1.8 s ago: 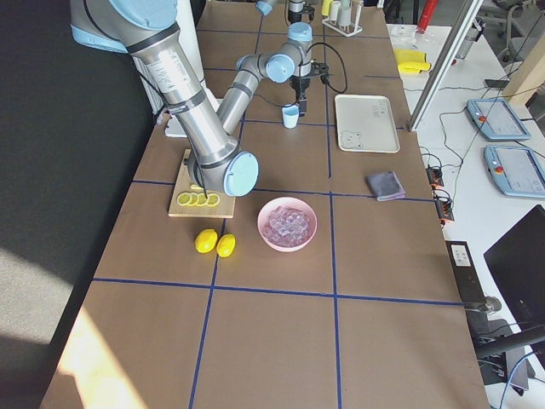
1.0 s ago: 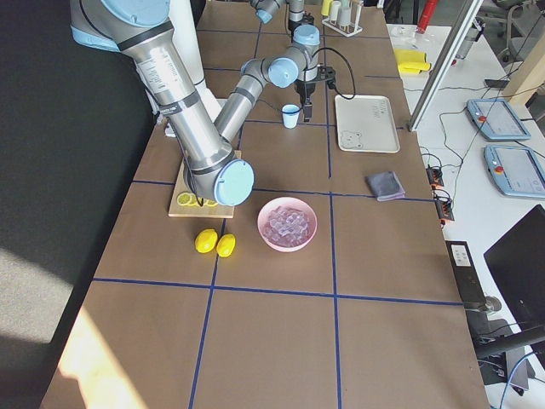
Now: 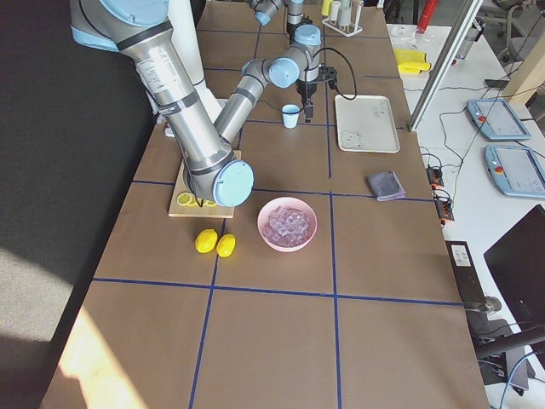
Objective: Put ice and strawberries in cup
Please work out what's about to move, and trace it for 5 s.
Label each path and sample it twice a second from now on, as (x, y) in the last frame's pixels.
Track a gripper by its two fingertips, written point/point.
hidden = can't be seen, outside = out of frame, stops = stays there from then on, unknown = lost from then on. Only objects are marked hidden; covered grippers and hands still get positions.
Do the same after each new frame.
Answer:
red strawberry: hidden hidden hidden hidden (289, 48) (292, 60) (293, 76) (294, 91) (292, 99) (289, 104) hidden
robot's left gripper: (289, 48)/(289, 57) (289, 50)/(289, 56) (288, 51)/(288, 54) (285, 46)/(285, 49) (290, 46)/(291, 49) (290, 63)/(292, 66) (291, 79)/(293, 82) (291, 94)/(294, 97) (290, 102)/(292, 105) (286, 105)/(288, 108) (287, 98)/(293, 108)
robot's right gripper: (304, 106)/(307, 122) (304, 106)/(307, 122) (303, 106)/(306, 122) (305, 111)/(309, 128) (314, 141)/(322, 158) (327, 181)/(339, 200) (335, 213)/(347, 238) (334, 235)/(345, 262) (330, 244)/(340, 273) (327, 249)/(336, 278) (324, 251)/(333, 281)

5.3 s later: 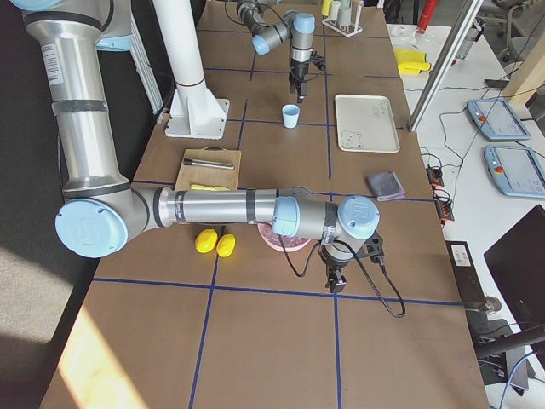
robot's left gripper: (290, 95)/(297, 104) (297, 76)/(301, 86) (301, 40)/(300, 51) (306, 11)/(303, 23) outside/(300, 6) outside/(303, 4) outside outside/(302, 1) outside/(302, 4) outside outside
robot's right gripper: (321, 255)/(329, 285) (320, 260)/(327, 290) (321, 271)/(330, 302) (327, 266)/(334, 297) stops

